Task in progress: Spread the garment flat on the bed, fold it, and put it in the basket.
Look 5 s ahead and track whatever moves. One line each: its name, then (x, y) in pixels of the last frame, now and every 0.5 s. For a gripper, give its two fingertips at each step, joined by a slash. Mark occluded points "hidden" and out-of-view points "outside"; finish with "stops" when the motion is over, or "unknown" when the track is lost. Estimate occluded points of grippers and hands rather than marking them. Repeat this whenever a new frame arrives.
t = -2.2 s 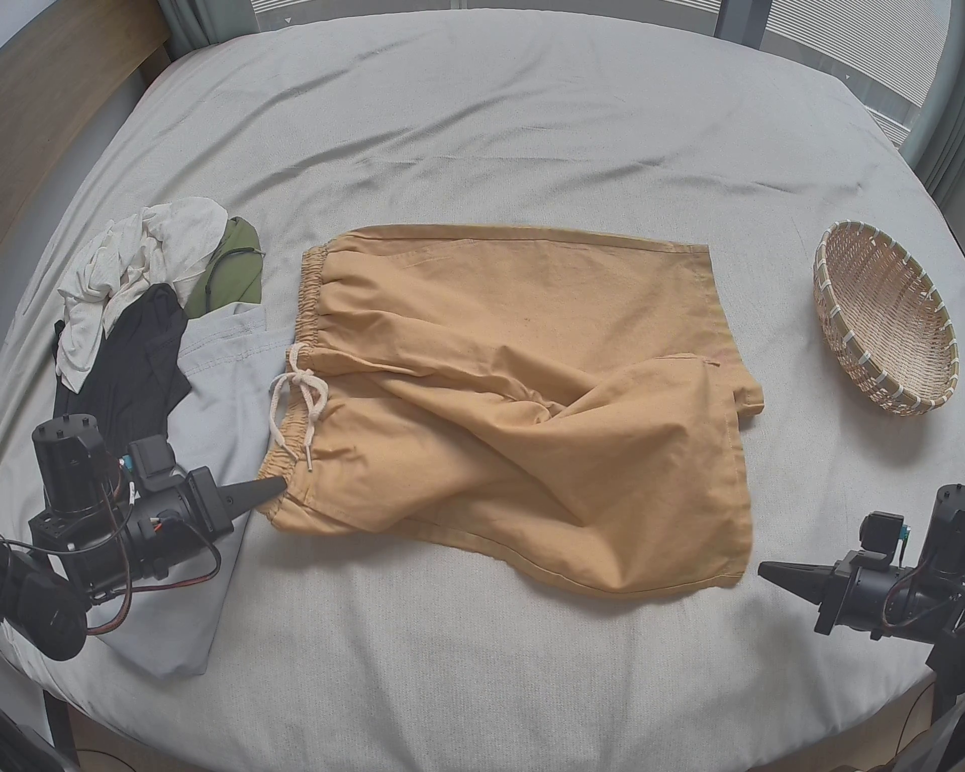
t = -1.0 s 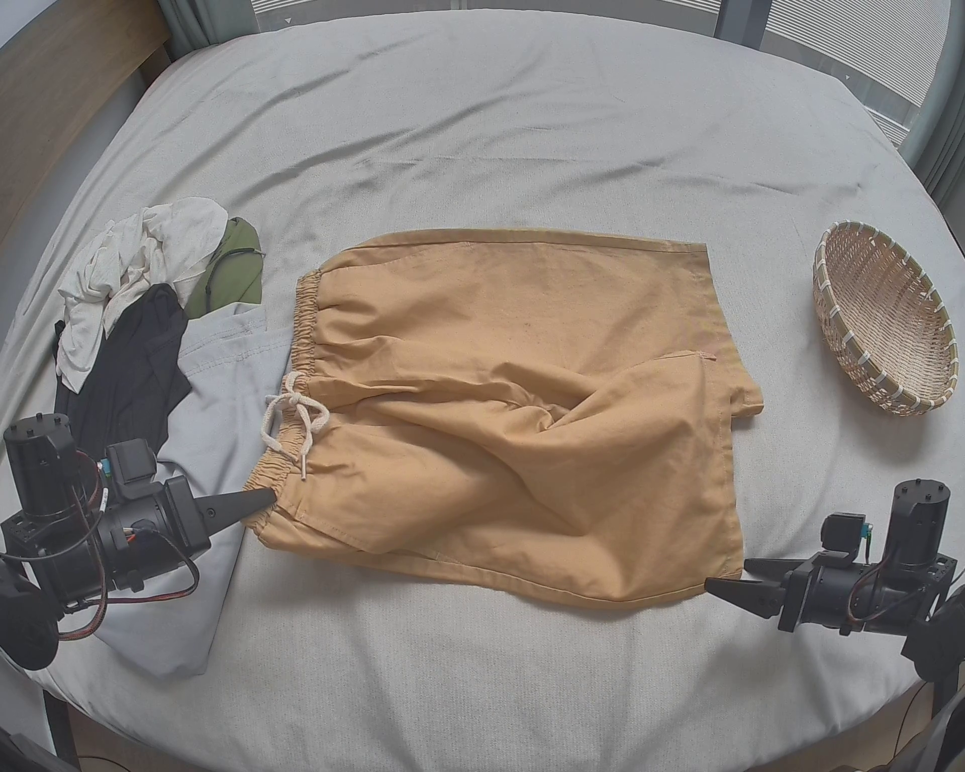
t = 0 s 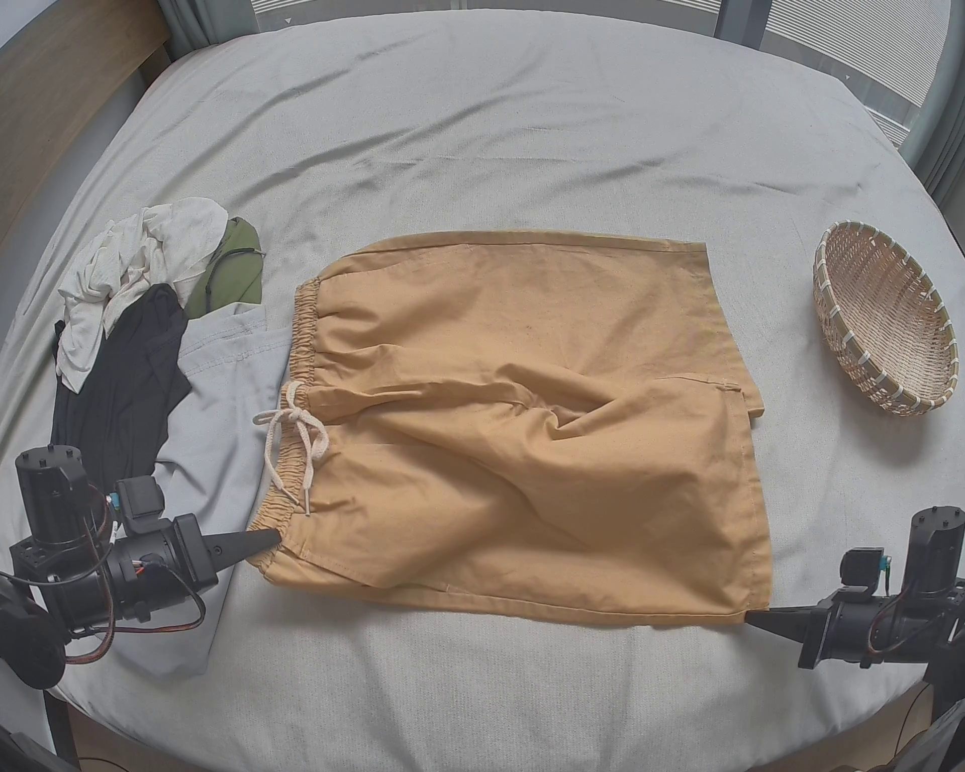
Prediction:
tan drawstring shorts: (522, 428) (531, 461) (534, 476) stops
robot's left gripper: (274, 541)/(277, 539) (280, 585)/(283, 583) (271, 612)/(291, 607) (261, 607)/(301, 599) (276, 616)/(318, 612) (296, 619)/(300, 618) (293, 602)/(296, 602) (292, 603)/(295, 602) (292, 610)/(295, 609) (291, 613)/(294, 613) (291, 618)/(294, 618)
robot's right gripper: (752, 611)/(755, 610) (778, 650)/(781, 649) (784, 652)/(789, 648) (791, 593)/(827, 579) (792, 597)/(827, 582) (785, 621)/(821, 605) (758, 650)/(798, 631) (741, 663)/(781, 647) (759, 661)/(761, 660) (741, 666)/(775, 654) (735, 654)/(763, 643)

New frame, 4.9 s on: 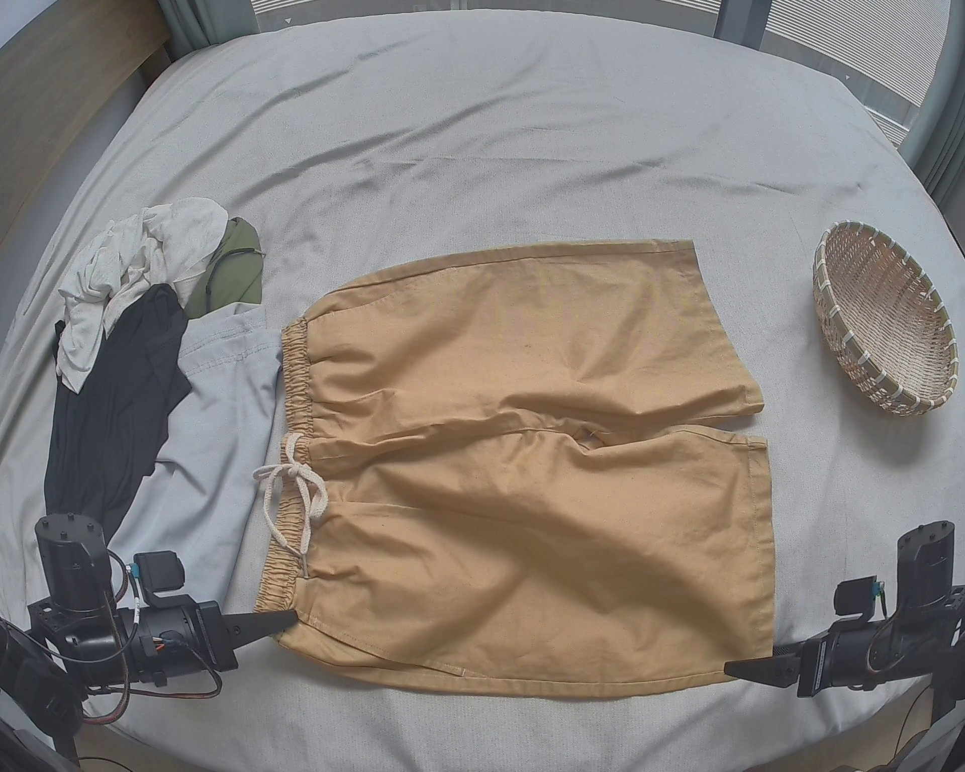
tan drawstring shorts: (531, 476) (531, 483) (532, 502) (531, 502) (528, 445) (529, 395) (525, 388) (527, 387) (524, 383) (517, 384) (510, 388)
robot's left gripper: (291, 617)/(294, 616) (290, 624)/(293, 624) (299, 676)/(302, 676) (288, 674)/(291, 674) (244, 531)/(246, 531) (227, 474)/(228, 473) (224, 465)/(225, 463) (239, 461)/(241, 459) (241, 417)/(243, 413) (255, 411)/(257, 407) (256, 419)/(268, 400)
robot's right gripper: (730, 659)/(770, 643) (750, 661)/(753, 660) (772, 693)/(774, 692) (796, 646)/(798, 645) (870, 398)/(871, 399) (883, 266)/(884, 267) (873, 296)/(873, 298) (831, 283)/(833, 284) (780, 235)/(781, 237) (746, 243)/(748, 244) (722, 223)/(737, 232)

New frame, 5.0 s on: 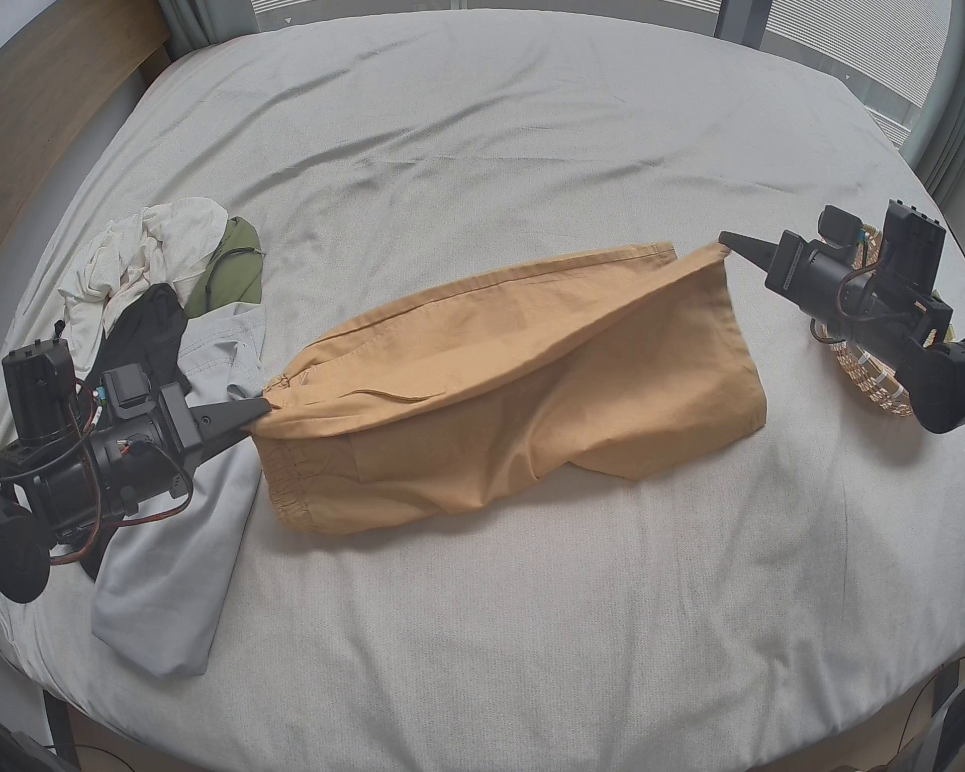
tan drawstring shorts: (510, 388) (505, 389) (504, 389) (504, 389) (504, 389) (504, 389) (506, 389) (540, 395) (563, 402) stops
robot's left gripper: (256, 419)/(268, 400) (218, 418)/(248, 366) (224, 433)/(248, 384) (230, 475)/(251, 433) (229, 491)/(250, 451) (229, 495)/(249, 457) (235, 516)/(259, 479) (249, 529)/(275, 494) (276, 526)/(308, 493) (285, 503)/(323, 469) (327, 466)/(371, 431)
robot's right gripper: (722, 223)/(737, 232) (717, 246)/(760, 272) (739, 348)/(781, 366) (731, 418)/(773, 430) (686, 391)/(725, 411) (681, 357)/(718, 383) (709, 363)/(714, 366) (778, 409)/(782, 412) (809, 424)/(813, 427) (788, 419)/(818, 436) (799, 409)/(830, 428)

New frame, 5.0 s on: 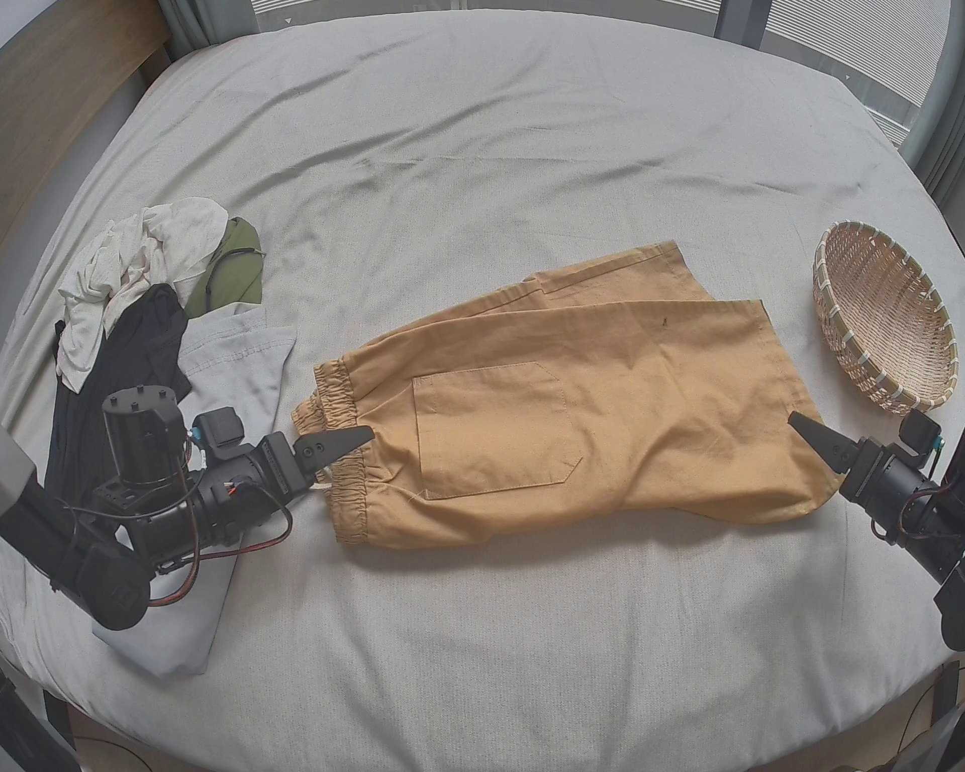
tan drawstring shorts: (567, 407) (563, 411) (542, 429) (520, 457) (520, 457) (520, 457) (519, 457) (513, 457) (509, 457) stops
robot's left gripper: (327, 466)/(371, 431) (365, 433)/(374, 425) (311, 478)/(318, 470) (264, 525)/(298, 479) (215, 448)/(250, 402) (239, 445)/(283, 417) (271, 444)/(276, 441) (239, 463)/(242, 461) (228, 477)/(231, 475) (200, 486)/(237, 451) (199, 497)/(226, 457)
robot's right gripper: (799, 409)/(830, 428) (805, 403)/(835, 422) (805, 407)/(834, 425) (803, 418)/(832, 435) (799, 420)/(828, 435) (797, 423)/(827, 439) (797, 427)/(826, 442) (798, 427)/(827, 442) (798, 428)/(827, 442) (783, 367)/(813, 386) (715, 288)/(754, 314)

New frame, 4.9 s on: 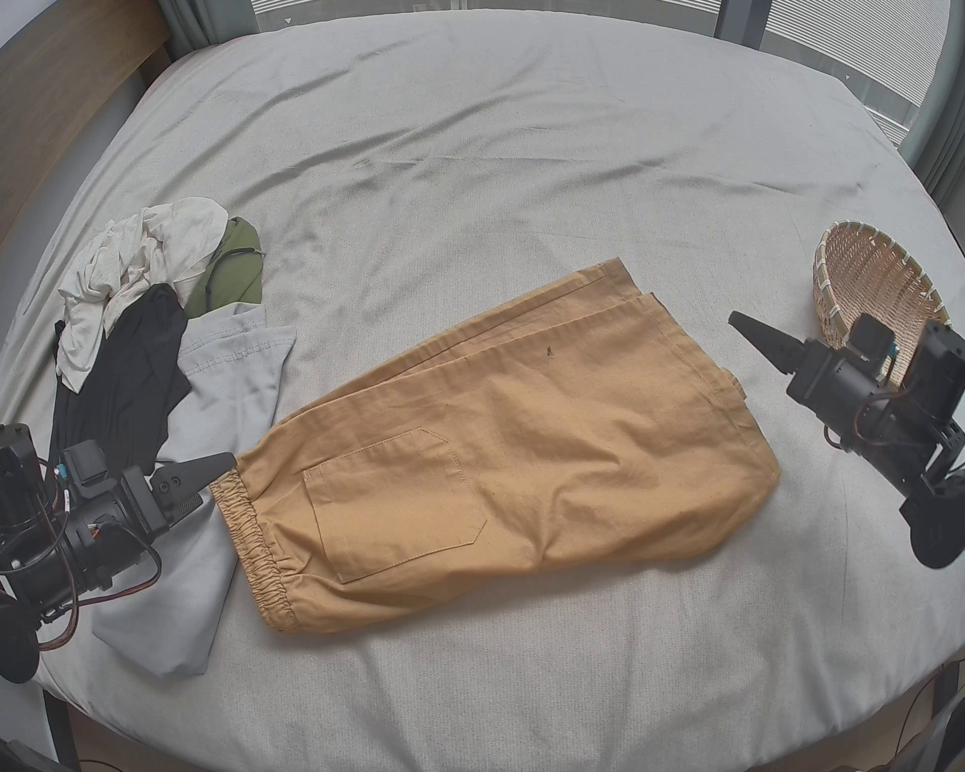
tan drawstring shorts: (504, 457) (504, 457) (504, 456) (504, 455) (504, 448) (502, 445) (502, 445) (502, 445) (502, 444) (498, 436) (496, 438)
robot's left gripper: (198, 497)/(228, 459) (200, 502)/(221, 458) (203, 510)/(223, 468) (207, 523)/(227, 483) (207, 524)/(227, 484) (208, 533)/(229, 494) (209, 538)/(230, 499) (210, 539)/(230, 500) (210, 543)/(231, 505) (210, 543)/(231, 505) (217, 554)/(239, 518)
robot's right gripper: (730, 303)/(768, 328) (640, 283)/(687, 304) (615, 287)/(661, 303) (636, 282)/(639, 283) (636, 257)/(639, 258) (631, 262)/(638, 264) (608, 273)/(660, 289) (620, 271)/(655, 282) (633, 266)/(636, 267) (634, 220)/(636, 221) (630, 221)/(639, 225)

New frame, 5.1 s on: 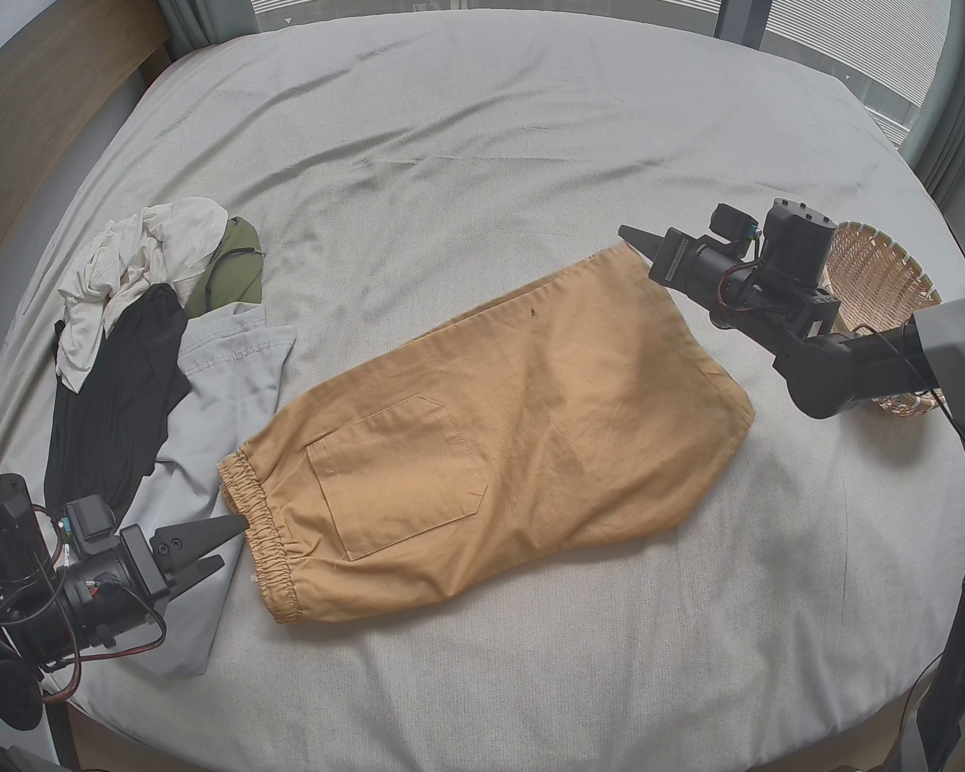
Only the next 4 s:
tan drawstring shorts: (496, 439) (496, 439) (496, 439) (486, 442) (438, 463) (396, 472) (420, 446) (469, 444) (497, 454)
robot's left gripper: (220, 559)/(244, 524) (234, 569)/(269, 539) (260, 533)/(300, 501) (287, 514)/(292, 509) (210, 540)/(214, 533) (145, 481)/(148, 473) (258, 371)/(263, 360) (446, 363)/(456, 354) (513, 381)/(524, 373)
robot's right gripper: (619, 219)/(645, 230) (638, 235)/(690, 257) (744, 234)/(786, 263) (787, 240)/(823, 269) (791, 289)/(827, 312) (794, 343)/(827, 360) (792, 356)/(822, 372) (790, 376)/(819, 390) (787, 381)/(815, 395)

